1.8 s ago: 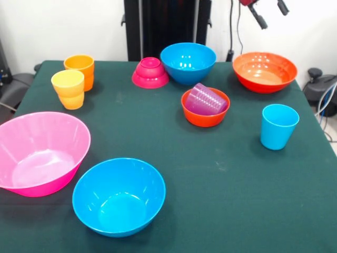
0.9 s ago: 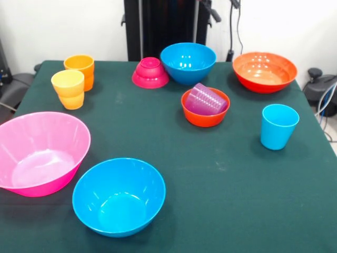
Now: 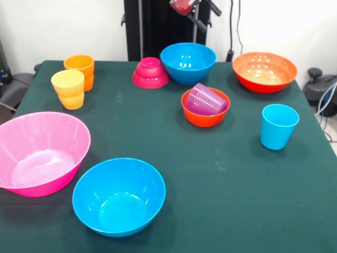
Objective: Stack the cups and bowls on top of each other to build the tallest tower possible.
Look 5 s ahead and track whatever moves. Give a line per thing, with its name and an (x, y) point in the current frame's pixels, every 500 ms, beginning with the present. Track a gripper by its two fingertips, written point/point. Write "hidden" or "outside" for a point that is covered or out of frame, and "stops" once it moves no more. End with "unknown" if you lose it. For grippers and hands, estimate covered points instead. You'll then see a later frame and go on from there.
small pink bowl: (150, 73) (150, 73) (150, 73) (150, 73) (150, 73) (150, 73) (150, 73) (154, 70) (158, 69) (158, 70) (161, 77)
blue bowl: (188, 63) (188, 63) (188, 63) (188, 63) (188, 63) (188, 63) (188, 63) (196, 60) (202, 59) stops
gripper: (221, 15)/(210, 27) (219, 29)/(209, 42) (207, 45)/(196, 56) (193, 50)/(181, 60) (181, 53)/(170, 62) (174, 60)/(165, 70) (181, 69)/(172, 78) (195, 62)/(185, 73) (205, 59)/(195, 70) (205, 62)/(195, 73) (195, 73)/(185, 83)

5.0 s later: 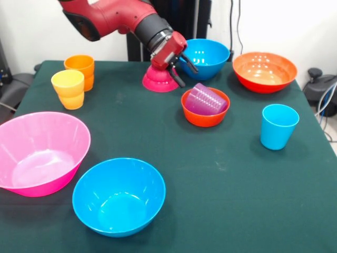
purple cup: (205, 101) (205, 101) (205, 101) (205, 101) (205, 101) (206, 105) (205, 107) (202, 108) stops
small orange bowl: (205, 108) (205, 108) (205, 108) (205, 108) (205, 108) (206, 110) (205, 112) (201, 112) stops
gripper: (196, 73)/(186, 83) (188, 70)/(178, 80) (189, 71)/(179, 81) (202, 72)/(193, 83) (215, 76)/(206, 87) (216, 80)/(207, 91) (218, 78)/(209, 90) (204, 72)/(193, 84) (188, 67)/(176, 78) (180, 64)/(168, 74) (174, 68)/(161, 79)

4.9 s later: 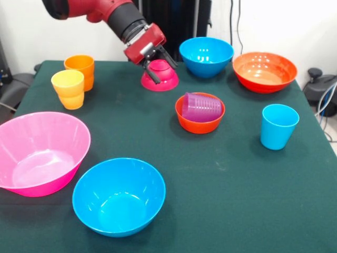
purple cup: (202, 108) (202, 108) (202, 108) (202, 108) (202, 108) (203, 107) (210, 107) (212, 105) (208, 106) (200, 111) (186, 112)
small orange bowl: (200, 113) (200, 113) (200, 113) (200, 113) (200, 113) (203, 113) (210, 113) (212, 112) (208, 114) (201, 118) (187, 121)
gripper: (174, 68)/(162, 79) (171, 72)/(158, 84) (173, 76)/(160, 88) (195, 80)/(183, 93) (215, 87)/(203, 99) (225, 93)/(213, 105) (225, 101)/(225, 101) (226, 100)/(226, 100) (223, 104)/(223, 104) (215, 114)/(215, 114) (205, 120)/(205, 120)

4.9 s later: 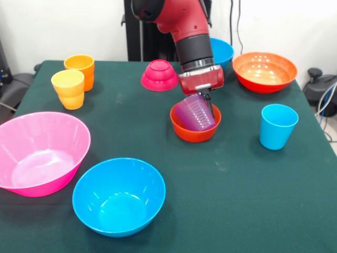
purple cup: (195, 113) (165, 110) (142, 106) (132, 99) (128, 95) (128, 92) (130, 76) (136, 55) (136, 53) (135, 53) (133, 53)
small orange bowl: (195, 121) (169, 119) (148, 116) (139, 110) (135, 106) (135, 104) (128, 91) (129, 71) (128, 60) (126, 58) (124, 58)
gripper: (210, 119)/(210, 119) (188, 121)/(188, 121) (152, 113)/(152, 113) (141, 104)/(141, 104) (141, 103)/(141, 103) (141, 103)/(141, 103) (141, 90)/(141, 90) (146, 64)/(146, 64) (146, 67)/(146, 67) (143, 68)/(143, 68) (141, 67)/(141, 67)

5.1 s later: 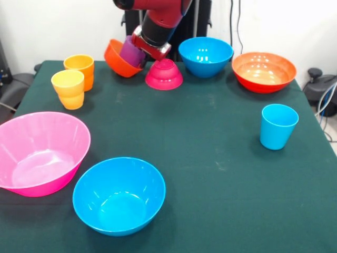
purple cup: (133, 53) (114, 55) (95, 55) (99, 61) (98, 61) (97, 61) (97, 60) (100, 59) (101, 59) (112, 62) (147, 56)
small orange bowl: (124, 59) (111, 65) (108, 69) (104, 70) (103, 70) (103, 70) (104, 69) (105, 68) (106, 68) (114, 70) (147, 67)
small pink bowl: (164, 75) (165, 75) (165, 75) (165, 75) (165, 75) (165, 75) (165, 75) (165, 75) (165, 75) (166, 75) (181, 75)
orange cup: (79, 73) (76, 72) (68, 71) stops
gripper: (140, 67)/(140, 67) (126, 67)/(126, 67) (104, 64)/(104, 64) (111, 74)/(111, 74) (110, 73)/(110, 73) (109, 73)/(109, 73) (110, 73)/(110, 73) (112, 72)/(112, 72) (113, 71)/(113, 71) (128, 70)/(128, 70) (161, 63)/(161, 63)

